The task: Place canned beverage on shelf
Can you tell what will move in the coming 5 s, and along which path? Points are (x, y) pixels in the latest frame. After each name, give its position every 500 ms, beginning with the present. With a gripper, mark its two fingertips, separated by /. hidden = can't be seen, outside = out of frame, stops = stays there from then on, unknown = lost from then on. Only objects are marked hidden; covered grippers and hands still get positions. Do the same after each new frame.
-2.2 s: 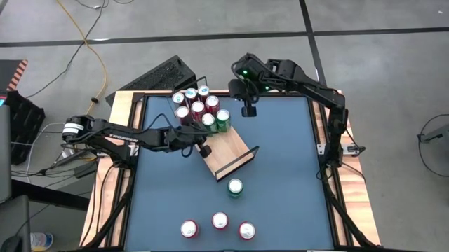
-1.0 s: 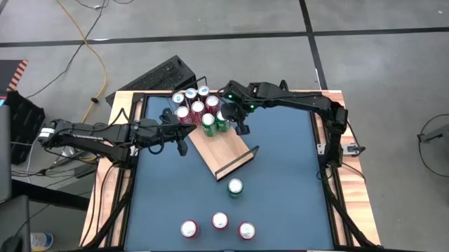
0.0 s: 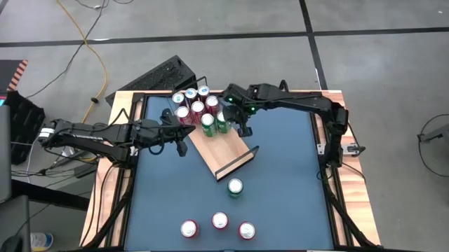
robot's left gripper: (196, 127)/(196, 127) (196, 127)/(196, 127) (197, 129)/(197, 129) (203, 137)/(203, 144) (220, 163)/(216, 178) (251, 180)/(250, 195) (246, 180)/(248, 194) (239, 179)/(242, 193) (237, 185)/(238, 193) (241, 190)/(242, 200) (241, 183)/(243, 203)
robot's right gripper: (231, 122)/(231, 122) (227, 122)/(227, 122) (226, 122)/(226, 122) (240, 109)/(240, 109) (257, 112)/(257, 112) (284, 131)/(284, 131) (298, 141)/(298, 141) stops

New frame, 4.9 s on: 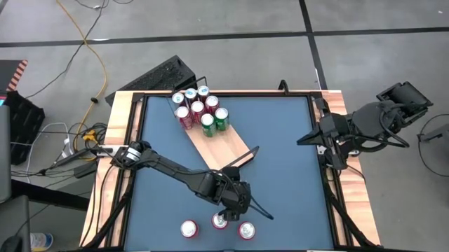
green soda can: hidden hidden hidden hidden hidden hidden (215, 170) (206, 158) (197, 146) (201, 146) (204, 146)
robot's left gripper: (241, 184)/(242, 203) (239, 178)/(241, 197) (238, 182)/(239, 197) (240, 186)/(241, 198) (247, 188)/(246, 201) (245, 189)/(239, 202) (216, 161)/(208, 174) (204, 133)/(196, 144) (203, 139)/(194, 148) (208, 140)/(198, 147) (212, 142)/(202, 149)
robot's right gripper: (299, 144)/(299, 144) (298, 144)/(298, 144) (299, 145)/(299, 145) (299, 145)/(299, 145) (299, 145)/(299, 145) (299, 145)/(299, 145) (295, 135)/(295, 135) (279, 118)/(279, 118) (261, 111)/(261, 111) (260, 104)/(260, 104) (262, 97)/(262, 97)

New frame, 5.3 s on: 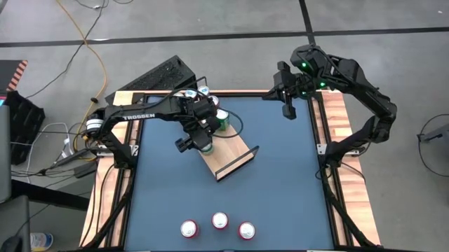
robot's left gripper: (211, 143)/(202, 150) (212, 141)/(203, 150) (213, 137)/(205, 147) (216, 136)/(216, 143) (219, 138)/(219, 138) (221, 145)/(221, 145) (208, 149)/(208, 149) (221, 146)/(221, 146) (225, 142)/(225, 142) (219, 146)/(219, 146) (208, 147)/(208, 147)

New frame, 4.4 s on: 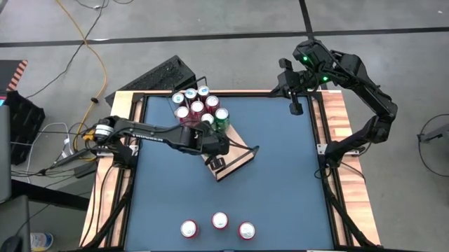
robot's left gripper: (220, 145)/(220, 145) (209, 147)/(209, 147) (202, 142)/(202, 142) (198, 141)/(198, 141) (206, 146)/(206, 146) (199, 142)/(199, 142) (199, 145)/(199, 145) (204, 142)/(204, 142) (203, 137)/(203, 137) (204, 137)/(204, 137) (204, 150)/(204, 150)

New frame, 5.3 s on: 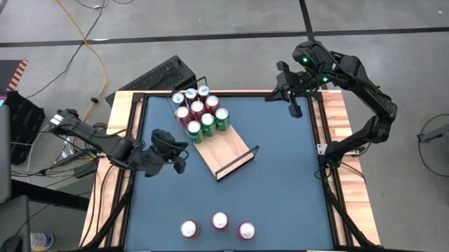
robot's left gripper: (190, 144)/(190, 144) (180, 141)/(180, 141) (192, 138)/(192, 138) (194, 138)/(194, 138) (196, 141)/(196, 141) (189, 140)/(189, 140) (189, 143)/(189, 143) (189, 143)/(189, 143) (188, 143)/(188, 143) (192, 161)/(192, 161) (183, 214)/(177, 222)
robot's right gripper: (264, 100)/(264, 100) (253, 107)/(253, 107) (240, 116)/(240, 116) (241, 118)/(241, 118) (204, 115)/(204, 115) (198, 116)/(198, 116) (197, 120)/(197, 120) (198, 127)/(198, 127) (196, 127)/(196, 127) (217, 108)/(217, 108) (240, 100)/(240, 100)

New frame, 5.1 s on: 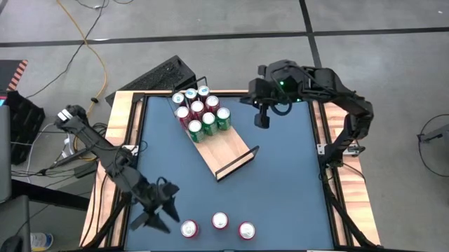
robot's left gripper: (180, 223)/(171, 232) (167, 244)/outside (180, 233)/(179, 250) (190, 230)/(195, 244) (186, 220)/(194, 232) (184, 221)/(193, 231) (192, 227)/(197, 236) (197, 240)/(200, 246) (196, 231)/(197, 236) (194, 227)/(197, 241) (191, 229)/(194, 247)
robot's right gripper: (241, 101)/(241, 101) (241, 129)/(241, 126) (253, 144)/(252, 140) (256, 144)/(255, 140) (261, 145)/(260, 141) stops

